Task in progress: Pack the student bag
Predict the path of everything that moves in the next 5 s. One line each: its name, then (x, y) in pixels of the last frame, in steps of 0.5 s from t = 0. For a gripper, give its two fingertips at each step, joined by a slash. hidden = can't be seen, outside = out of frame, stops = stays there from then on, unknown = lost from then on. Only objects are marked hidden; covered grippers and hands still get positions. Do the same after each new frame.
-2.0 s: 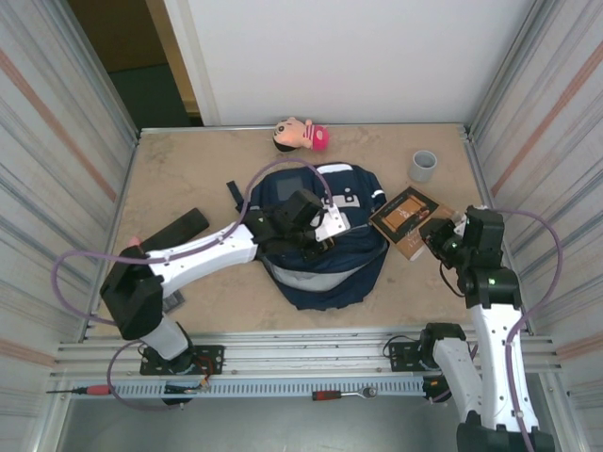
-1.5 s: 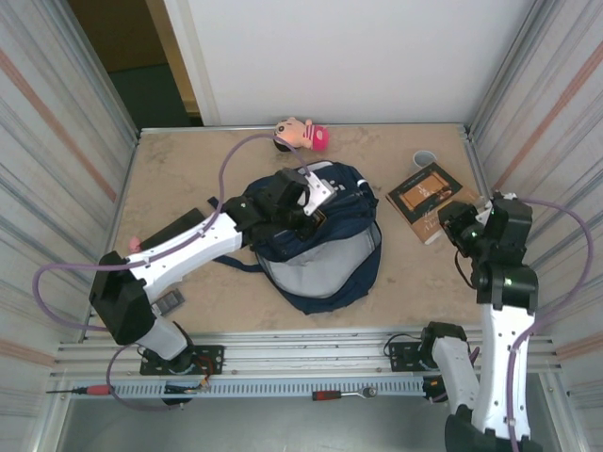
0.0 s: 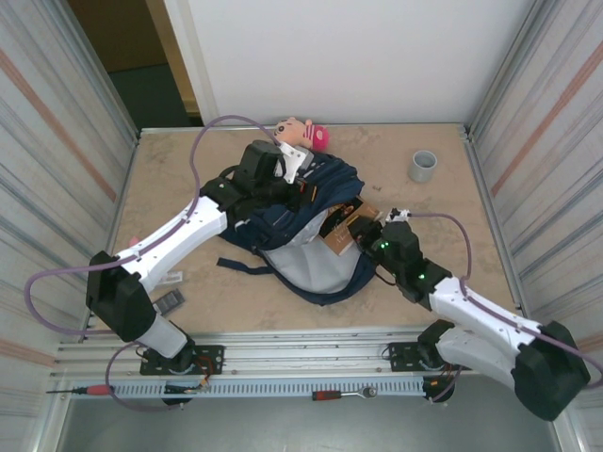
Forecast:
navy blue backpack: (303, 227) (309, 227) (308, 228) (308, 230) (308, 230) (310, 229) (310, 229) (310, 228) (312, 223) (314, 218) (314, 216)
orange and black book: (340, 218) (328, 200) (323, 203) (318, 206) (315, 209) hidden hidden hidden hidden hidden hidden
robot's left gripper: (313, 189)/(314, 190) (323, 185)/(323, 185) (319, 184)/(319, 185) (311, 187)/(312, 187) (317, 203)/(317, 203) (338, 256)/(339, 257) (319, 220)/(336, 238) (254, 227)/(277, 233) (248, 228)/(272, 231) (256, 234)/(274, 238) (268, 239)/(284, 244)
robot's right gripper: (350, 222)/(351, 224) (330, 208)/(332, 210) (319, 209)/(325, 221) (334, 207)/(349, 231) (387, 205)/(405, 228) (382, 210)/(404, 228) (348, 243)/(373, 231) (333, 302)/(339, 269) (333, 286)/(334, 277) (356, 238)/(356, 238) (357, 237)/(357, 237)

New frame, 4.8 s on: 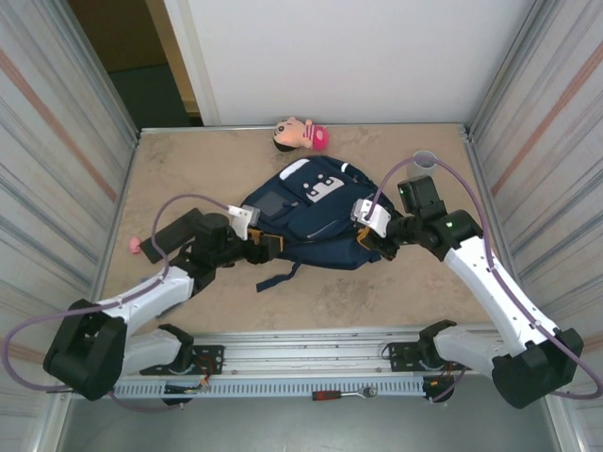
navy blue backpack: (315, 216) (313, 216) (311, 215) (310, 215) (309, 215) (308, 217) (308, 219) (309, 222) (311, 225) (313, 227) (315, 229)
robot's left gripper: (266, 235)/(282, 240) (262, 243)/(278, 249) (253, 257)/(270, 263) (268, 257)/(279, 264) (276, 257)/(278, 259) (289, 263)/(289, 264) (317, 266)/(317, 267) (311, 269)/(312, 270) (315, 279)/(316, 280) (339, 284)/(341, 287) (317, 249)/(328, 272)
robot's right gripper: (359, 236)/(359, 236) (356, 235)/(356, 235) (354, 232)/(354, 232) (353, 232)/(353, 232) (354, 229)/(354, 229) (348, 238)/(348, 238) (344, 247)/(349, 240) (372, 246)/(397, 258) (361, 260)/(373, 269) (360, 255)/(369, 264) (368, 240)/(386, 251)

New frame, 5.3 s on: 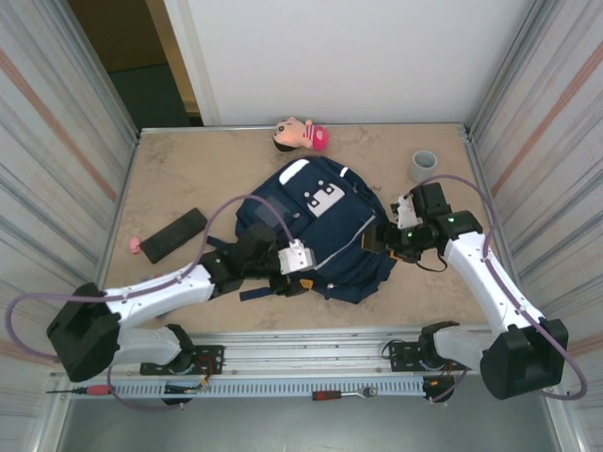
navy blue backpack: (317, 230) (315, 229) (319, 230) (320, 230) (321, 230) (319, 230) (317, 231) (317, 231) (314, 231) (312, 231) (303, 229)
robot's left gripper: (304, 253)/(310, 281) (310, 281)/(310, 282) (320, 284)/(320, 284) (325, 284)/(325, 284) (327, 283)/(327, 283) (323, 283)/(323, 283) (321, 285)/(321, 285) (307, 260)/(314, 277) (276, 270)/(293, 260) (296, 294)/(305, 283) (276, 274)/(276, 274)
robot's right gripper: (364, 246)/(384, 253) (358, 263)/(376, 268) (350, 286)/(370, 289) (340, 283)/(357, 285) (353, 277)/(361, 278) (353, 280)/(353, 280) (367, 284)/(367, 284) (369, 284)/(369, 284) (361, 288)/(361, 288) (357, 289)/(357, 289) (338, 299)/(338, 299)

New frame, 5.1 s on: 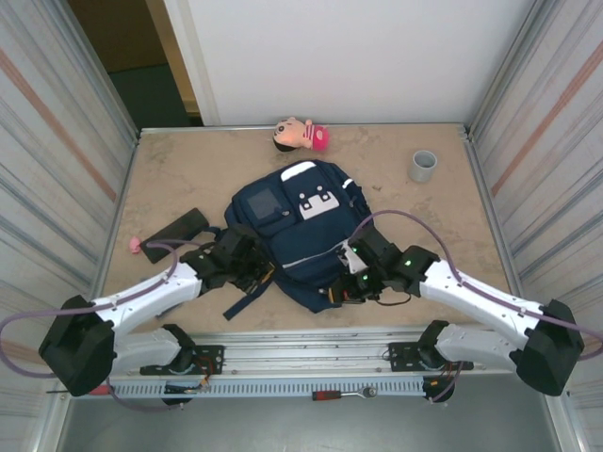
navy blue backpack: (301, 229) (301, 231) (301, 231) (301, 231) (298, 231) (294, 232) stops
robot's left gripper: (269, 271)/(270, 271) (270, 297)/(282, 284) (284, 292)/(285, 292) (284, 292)/(285, 292) (263, 281)/(263, 281) (247, 276)/(266, 266) (278, 253)/(289, 271) (310, 284)/(310, 289) (291, 280)/(291, 283) (312, 271)/(313, 298) (313, 271)/(313, 271)
robot's right gripper: (332, 299)/(332, 299) (317, 299)/(317, 299) (317, 304)/(320, 303) (314, 303)/(314, 303) (325, 300)/(326, 300) (317, 293)/(318, 293) (321, 291)/(321, 291) (322, 291)/(322, 291) (336, 281)/(336, 281) (333, 285)/(333, 285) (343, 269)/(343, 269)

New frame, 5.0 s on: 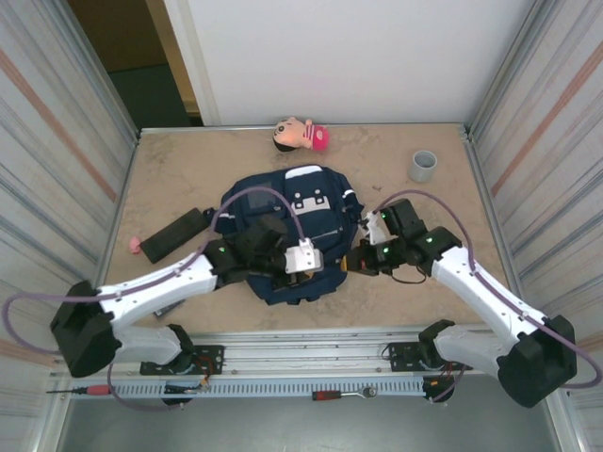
navy blue backpack: (289, 233) (289, 229) (282, 226) (292, 257) (290, 257) (290, 252) (284, 252) stops
robot's left gripper: (311, 269)/(311, 270) (287, 251)/(287, 252) (285, 240)/(286, 241) (306, 245)/(304, 273) (310, 265)/(308, 295) (312, 280)/(312, 280) (291, 258)/(291, 259) stops
robot's right gripper: (344, 267)/(344, 267) (362, 237)/(362, 237) (357, 218)/(359, 219) (373, 218)/(385, 221) (371, 227)/(383, 227) (368, 232)/(381, 230) (349, 245)/(358, 229) (340, 238)/(341, 222) (340, 241)/(339, 232) (338, 239)/(337, 232) (338, 235)/(338, 235)

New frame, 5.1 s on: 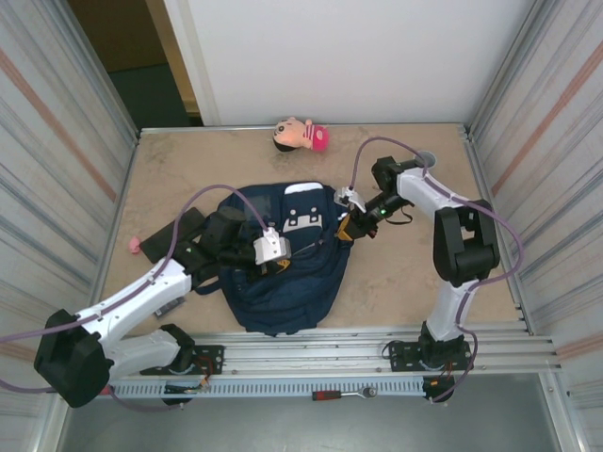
navy blue backpack: (282, 255) (282, 249) (282, 247) (284, 244) (286, 240) (287, 238) (288, 238) (291, 238) (292, 237) stops
robot's left gripper: (287, 259)/(287, 260) (289, 252)/(289, 253) (290, 248)/(290, 249) (292, 245)/(292, 245) (300, 242)/(300, 242) (303, 238)/(303, 239) (308, 240)/(308, 241) (311, 238)/(311, 238) (312, 235)/(313, 235) (311, 232)/(311, 232) (311, 238)/(311, 238)
robot's right gripper: (339, 235)/(339, 235) (335, 245)/(335, 245) (334, 254)/(335, 253) (337, 253)/(337, 252) (328, 266)/(329, 264) (334, 259)/(334, 259) (322, 269)/(323, 268) (318, 269)/(318, 269) (307, 272)/(307, 272) (318, 255)/(328, 252) (325, 236)/(335, 245)

